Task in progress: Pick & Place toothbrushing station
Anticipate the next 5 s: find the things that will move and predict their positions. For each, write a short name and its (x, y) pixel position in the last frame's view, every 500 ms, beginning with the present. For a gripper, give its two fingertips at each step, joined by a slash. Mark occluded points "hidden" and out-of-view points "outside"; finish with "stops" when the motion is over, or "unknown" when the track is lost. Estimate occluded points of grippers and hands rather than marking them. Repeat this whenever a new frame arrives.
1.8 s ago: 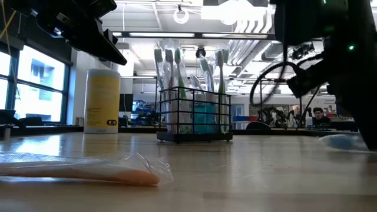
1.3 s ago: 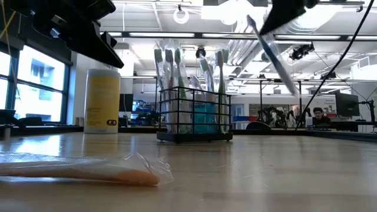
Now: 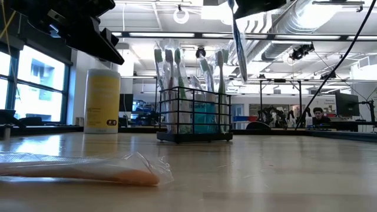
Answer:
blue toothbrush in clear wrapper: (238, 39) (217, 41) (209, 46) (202, 51) (202, 50) (205, 48) (208, 46) (219, 58) (222, 74) (224, 92) (224, 94)
robot's left gripper: (124, 62)/(121, 61) (123, 63)/(121, 62) (119, 66)/(116, 64) (119, 66)/(116, 64) (119, 66)/(116, 64) (119, 66)/(116, 64) (118, 67)/(114, 66) (118, 67)/(115, 66) (120, 64)/(117, 62) (120, 64)/(117, 62) (125, 58)/(122, 57)
robot's right gripper: (235, 18)/(235, 18) (209, 26)/(209, 26) (190, 29)/(190, 29) (192, 38)/(192, 38) (197, 35)/(197, 35) (197, 37)/(197, 37) (201, 25)/(201, 25) (216, 36)/(216, 36) (219, 58)/(219, 58) (221, 82)/(222, 82) (220, 88)/(220, 89)

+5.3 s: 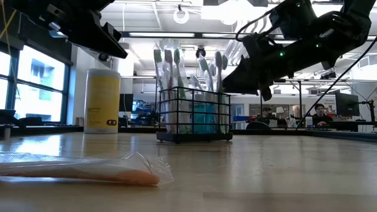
robot's left gripper: (127, 56)/(124, 54) (127, 56)/(124, 54) (132, 42)/(129, 40) (114, 24)/(107, 22) outside outside (26, 37)/(42, 29) outside outside outside outside
robot's right gripper: (219, 87)/(222, 91) (221, 71)/(223, 78) (231, 42)/(231, 47) (233, 41)/(232, 46) (244, 29)/(238, 37) (261, 14)/(251, 24) (278, 4)/(264, 16) outside/(298, 9) outside/(345, 2) outside outside

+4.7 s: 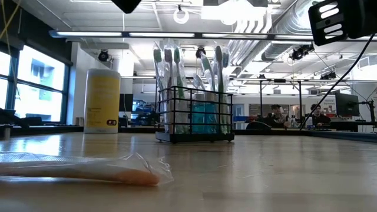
robot's left gripper: outside outside outside outside outside (168, 14)/(200, 9) (139, 43)/(187, 39) outside/(66, 8) outside/(79, 53) (71, 52)/(152, 58) outside

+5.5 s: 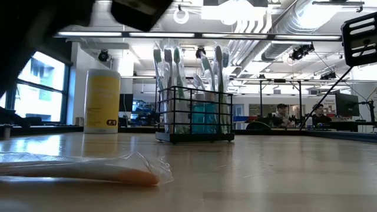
orange toothbrush in clear wrapper: (78, 170) (80, 169) (86, 162) (88, 162) stops
robot's left gripper: outside (76, 184)/(137, 175) (226, 173)/(265, 161) outside (372, 121)/(364, 132) (200, 75)/(225, 95) (89, 59)/(122, 77) (86, 96)/(117, 106) (114, 104)/(140, 109) (141, 110)/(162, 113) (143, 119)/(163, 122)

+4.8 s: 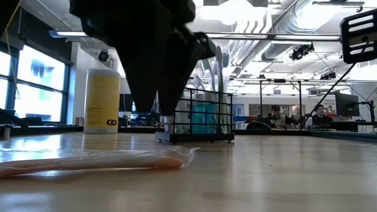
orange toothbrush in clear wrapper: (90, 161) (90, 161) (88, 162) (86, 163) (100, 161) (125, 153) (132, 153) (156, 152) (183, 145) (220, 112) (242, 91)
robot's left gripper: (146, 115)/(165, 117) (141, 121)/(162, 124) (123, 155)/(149, 155) (119, 170)/(146, 167) (132, 199)/(157, 190) (158, 193)/(162, 191) (163, 196)/(168, 193) (165, 188)/(169, 187) outside/(163, 211) (221, 120)/(231, 114) (306, 75)/(321, 70)

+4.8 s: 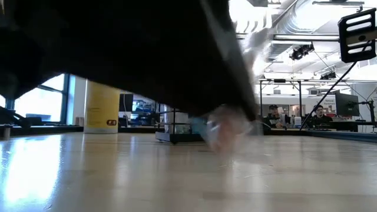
robot's left gripper: (238, 117)/(249, 114) outside outside outside outside outside outside outside outside outside outside

